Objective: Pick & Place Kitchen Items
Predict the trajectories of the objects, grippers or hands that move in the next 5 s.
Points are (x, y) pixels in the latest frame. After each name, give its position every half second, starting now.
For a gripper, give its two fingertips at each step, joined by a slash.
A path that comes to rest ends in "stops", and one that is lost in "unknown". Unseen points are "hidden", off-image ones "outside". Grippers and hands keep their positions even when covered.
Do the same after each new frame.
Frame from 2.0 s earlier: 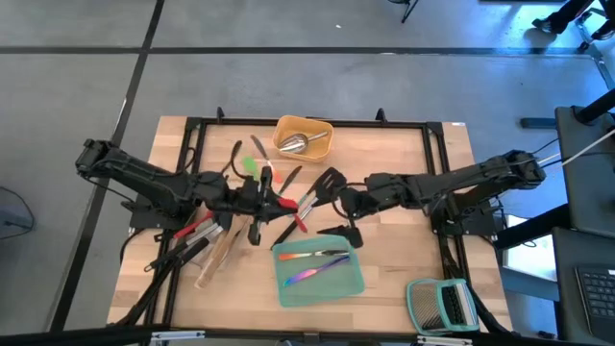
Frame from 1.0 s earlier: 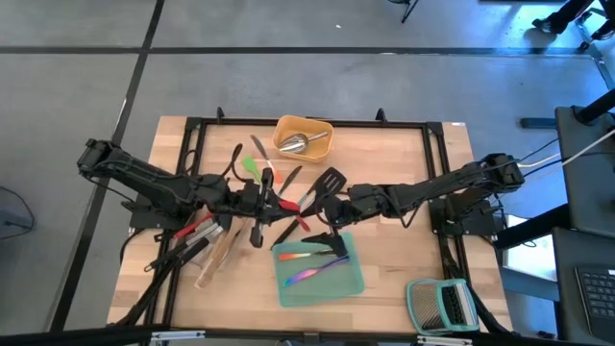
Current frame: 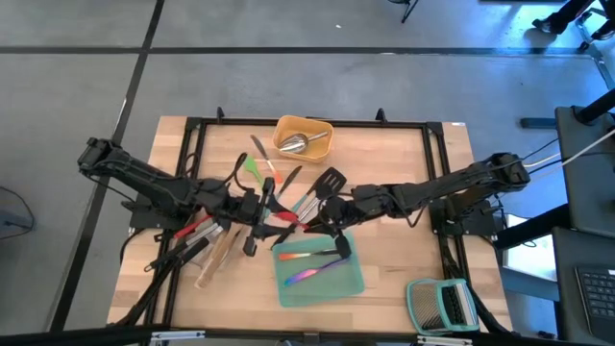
red silicone spatula: (290, 219) (302, 213) (307, 220) (305, 219) (304, 215) (308, 203) (262, 187) (212, 215) (200, 221) stops
robot's left gripper: (297, 221)/(294, 234) (299, 206)/(298, 224) (314, 219)/(312, 237) (315, 215)/(314, 230) (316, 218)/(316, 220) (315, 208)/(315, 209) (253, 192)/(254, 193) (210, 224)/(211, 224) (194, 226)/(194, 227) (199, 224)/(202, 225) (192, 224)/(199, 229)
robot's right gripper: (303, 227)/(303, 225) (309, 223)/(309, 221) (310, 230)/(309, 228) (310, 228)/(309, 226) (309, 225)/(309, 222) (330, 231)/(328, 215) (354, 222)/(351, 206) stops

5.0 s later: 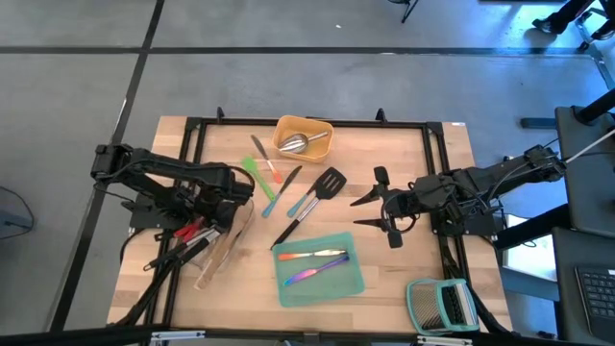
robot's left gripper: (192, 224)/(199, 229) (205, 214)/(216, 222) (282, 186)/(288, 198) (329, 206)/(329, 225) (323, 225)/(322, 243) (323, 224)/(321, 240) (290, 184)/(293, 200) (273, 170)/(279, 182) (265, 175)/(268, 189) stops
robot's right gripper: (354, 223)/(351, 207) (354, 223)/(351, 207) (354, 223)/(351, 207) (354, 223)/(351, 207) (342, 215)/(340, 200) (344, 214)/(341, 200) (340, 193)/(339, 179) (317, 189)/(317, 176) (282, 191)/(285, 180) (266, 186)/(272, 177) (262, 192)/(268, 182)

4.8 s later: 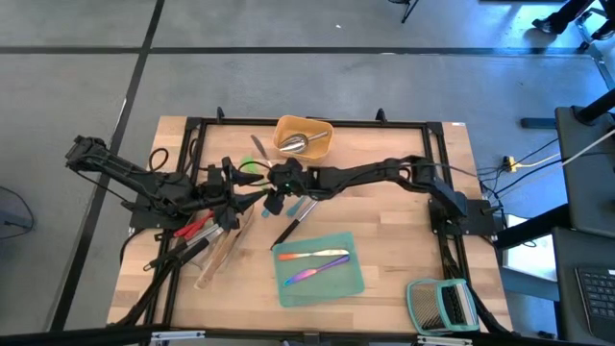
blue-handled knife: (282, 191) (282, 191) (282, 191) (282, 191) (283, 191) (286, 187) (291, 186) (296, 188) stops
robot's left gripper: (265, 178)/(267, 192) (265, 177)/(267, 192) (265, 177)/(267, 192) (265, 177)/(267, 192) (265, 177)/(267, 192) (265, 177)/(267, 192) (265, 180)/(268, 194) (261, 173)/(266, 187) (249, 165)/(256, 177) (247, 159)/(255, 170) (250, 161)/(256, 171)
robot's right gripper: (264, 189)/(270, 180) (264, 190)/(270, 181) (261, 192)/(267, 183) (262, 196)/(267, 187) (267, 193)/(272, 184) (273, 190)/(274, 188) (276, 188)/(277, 186) (284, 184)/(284, 183) (284, 190)/(284, 190) (292, 196)/(292, 196) (315, 209)/(315, 208)

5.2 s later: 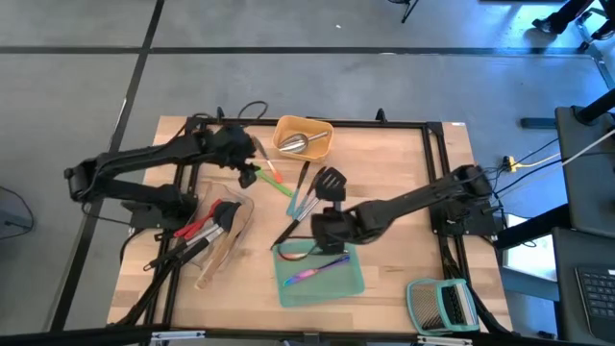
robot's left gripper: (256, 158)/(260, 168) (261, 145)/(263, 157) (263, 138)/(268, 150) (261, 165)/(259, 177) (263, 175)/(260, 186) (268, 177)/(267, 186) (265, 180)/(265, 182) (269, 185)/(269, 185) (277, 186)/(277, 188) stops
robot's right gripper: (321, 215)/(321, 215) (334, 235)/(334, 235) (334, 242)/(334, 241) (333, 247)/(333, 246) (333, 246)/(333, 245) (332, 243)/(332, 243) (331, 240)/(331, 240) (329, 219)/(329, 217) (320, 208)/(321, 204) (314, 207)/(316, 195) (314, 205)/(316, 193)

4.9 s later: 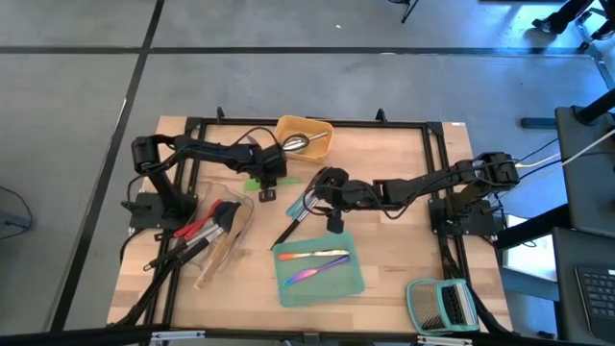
green silicone spatula: (272, 183) (274, 193) (277, 194) (279, 193) stops
robot's left gripper: (273, 187)/(273, 188) (276, 196)/(276, 197) (283, 194)/(283, 195) (284, 193)/(284, 193) (288, 186)/(288, 192) (286, 185)/(287, 193) (281, 187)/(282, 195) (281, 186)/(282, 195) (281, 179)/(281, 188) (282, 185)/(282, 194) (282, 187)/(282, 196)
robot's right gripper: (313, 206)/(315, 194) (316, 202)/(319, 190) (316, 205)/(317, 193) (307, 198)/(309, 186) (307, 192)/(310, 180) (300, 195)/(302, 183) (301, 194)/(303, 183) (303, 193)/(304, 188) stops

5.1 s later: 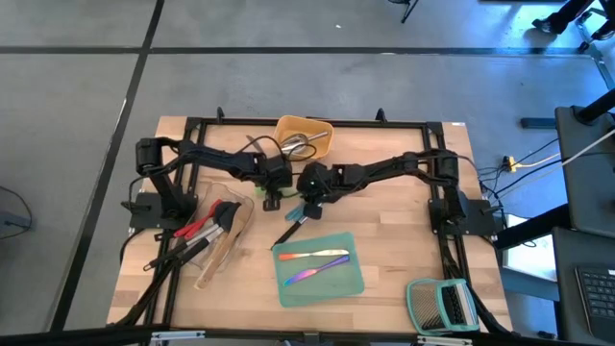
green silicone spatula: (282, 190) (279, 188) (278, 189) (278, 188) (281, 183) (277, 194) (265, 216) (273, 221) stops
robot's left gripper: (282, 187)/(282, 196) (281, 196)/(281, 196) (281, 198)/(281, 198) (284, 194)/(284, 194) (285, 184)/(285, 185) (283, 198)/(283, 198) (276, 218)/(276, 218) (279, 223)/(279, 223) stops
robot's right gripper: (302, 196)/(302, 193) (298, 194)/(299, 190) (302, 188)/(305, 177) (313, 205)/(314, 190) (321, 226)/(319, 210) (316, 273)/(307, 256) (289, 232)/(287, 218) (302, 235)/(293, 225) (300, 234)/(292, 223) (290, 226)/(285, 215) (289, 225)/(284, 213)

